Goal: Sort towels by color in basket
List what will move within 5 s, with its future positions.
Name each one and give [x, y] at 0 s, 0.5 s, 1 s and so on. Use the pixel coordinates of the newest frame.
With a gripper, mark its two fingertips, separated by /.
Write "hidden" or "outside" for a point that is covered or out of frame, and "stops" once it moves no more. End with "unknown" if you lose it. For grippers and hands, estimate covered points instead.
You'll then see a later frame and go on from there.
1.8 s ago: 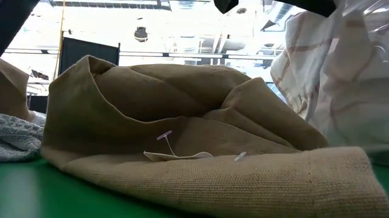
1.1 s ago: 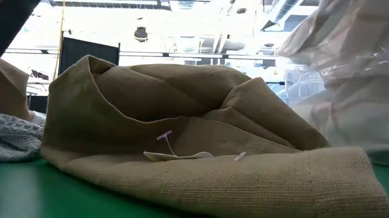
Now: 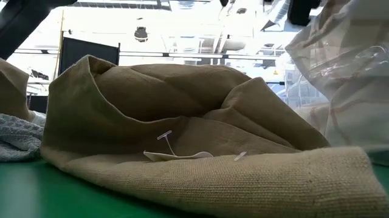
white towel with red plaid stripes: [348, 73] [348, 73] [348, 73] [348, 74] [347, 74] [345, 73] [339, 71] [338, 71] [349, 71] [363, 70] [363, 75]
clear plastic bin: [342, 100] [342, 100] [342, 100] [342, 100] [342, 100] [340, 99] [338, 93] [339, 86] [346, 89] [355, 94] [355, 92]
robot's left gripper: outside outside outside [349, 38]/[347, 40] [385, 10]/[386, 10] [350, 64]/[350, 64] [331, 83]/[331, 83] [363, 64]/[362, 66] outside outside outside

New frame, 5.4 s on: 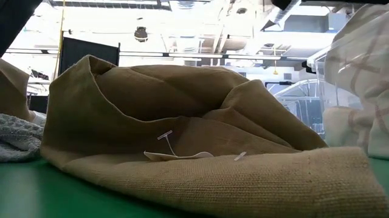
robot's left gripper: outside outside outside outside outside outside outside [105, 64]/[97, 57] [88, 93]/[85, 93] [82, 105]/[75, 109] [83, 138]/[72, 144]
robot's right gripper: [306, 68]/[310, 73] [306, 68]/[310, 73] [306, 68]/[310, 73] [306, 68]/[310, 73] [306, 68]/[310, 73] [306, 68]/[310, 73] [306, 64]/[310, 74] [306, 62]/[310, 74] [306, 48]/[305, 64] [319, 21]/[309, 41] outside/[310, 4]

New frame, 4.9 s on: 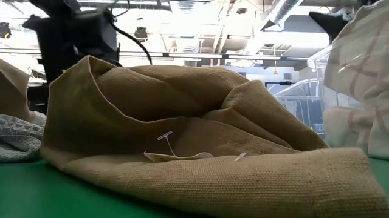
plain white towel: [76, 126] [76, 126] [103, 94] [144, 56] [166, 56] [173, 71] hidden hidden hidden hidden [191, 48]
robot's left gripper: [81, 131]/[70, 139] [83, 140]/[82, 141] [121, 72]/[121, 72] outside outside [171, 65]/[171, 65] [156, 100]/[156, 100] [158, 108]/[154, 110] [156, 109]/[149, 111] [138, 105]/[129, 106] [132, 84]/[120, 83]
robot's right gripper: outside/[312, 13] outside outside outside outside/[229, 3] [246, 5]/[241, 24] [218, 53]/[220, 58] [193, 87]/[199, 90] [179, 134]/[186, 131] [182, 117]/[182, 117] [196, 31]/[196, 32]

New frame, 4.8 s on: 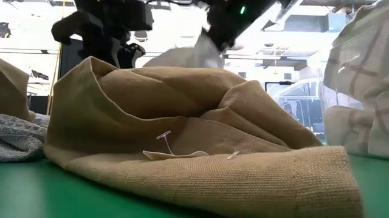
white towel with red plaid stripes: [361, 74] [361, 74] [361, 79] [363, 102] [364, 111] [364, 118] [363, 121] stops
plain white towel: [185, 79] [213, 15] [296, 9] [354, 34] [365, 46] [369, 56] [363, 61] [362, 61] [362, 62] [362, 62] [363, 68]
robot's left gripper: [132, 92]/[120, 91] [130, 82]/[117, 81] [135, 79]/[123, 77] [138, 78]/[126, 75] [143, 74]/[132, 71] [142, 74]/[130, 71] [138, 77]/[125, 74] [129, 80]/[116, 79] [119, 85]/[106, 85] [118, 86]/[105, 85] [116, 86]/[102, 85]
robot's right gripper: [186, 62]/[186, 62] outside outside outside outside outside outside outside outside outside/[385, 23] outside

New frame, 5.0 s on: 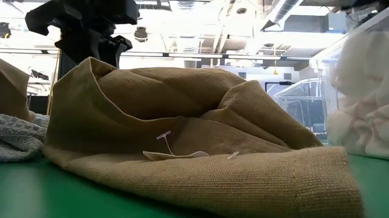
plain white towel: [363, 68] [371, 79] [367, 71] stops
tan woven towel: [197, 139] [197, 139] [197, 139] [197, 139] [197, 139] [197, 139] [197, 139] [190, 151] [182, 139] [188, 82] [293, 34]
cream towel with green trim: hidden hidden hidden hidden hidden hidden hidden [207, 124] [207, 124] [210, 130] [211, 132]
robot's left gripper: [116, 86]/[102, 85] [114, 85]/[100, 84] [99, 88]/[80, 85] [66, 87]/[39, 82] [45, 78]/[7, 67] [32, 74]/outside [39, 72]/outside [42, 71]/outside [45, 71]/[3, 62] [51, 71]/[11, 64] [58, 67]/[20, 61]
robot's right gripper: outside outside outside outside/[387, 18] outside/[319, 2] outside/[258, 7] [217, 63]/[205, 80] [217, 174]/[191, 159] [211, 195]/[199, 182] [222, 42]/[219, 45] outside

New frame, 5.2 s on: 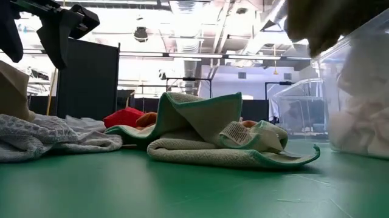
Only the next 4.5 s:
white towel with red plaid stripes: [365, 125] [364, 129] [364, 132] stops
plain white towel: [366, 70] [367, 82] [368, 94] [368, 93] stops
tan woven towel: [334, 15] [351, 31] [367, 47] [369, 46] [366, 44] stops
cream towel with green trim: [211, 133] [211, 133] [211, 133] [211, 133] [211, 133] [211, 133] [211, 133] [211, 133] [211, 135] [210, 142]
robot's left gripper: [59, 67]/[21, 60] [71, 64]/[36, 57] [71, 64]/[36, 57] [71, 64]/[36, 58] [71, 64]/[35, 58] [71, 64]/[35, 58] [71, 64]/[35, 58] [71, 64]/[36, 58] [71, 64]/[36, 57] [69, 71]/[33, 66]
robot's right gripper: outside outside outside outside outside outside outside [248, 16]/[238, 42] [191, 104]/[191, 110] [192, 170]/[190, 164]

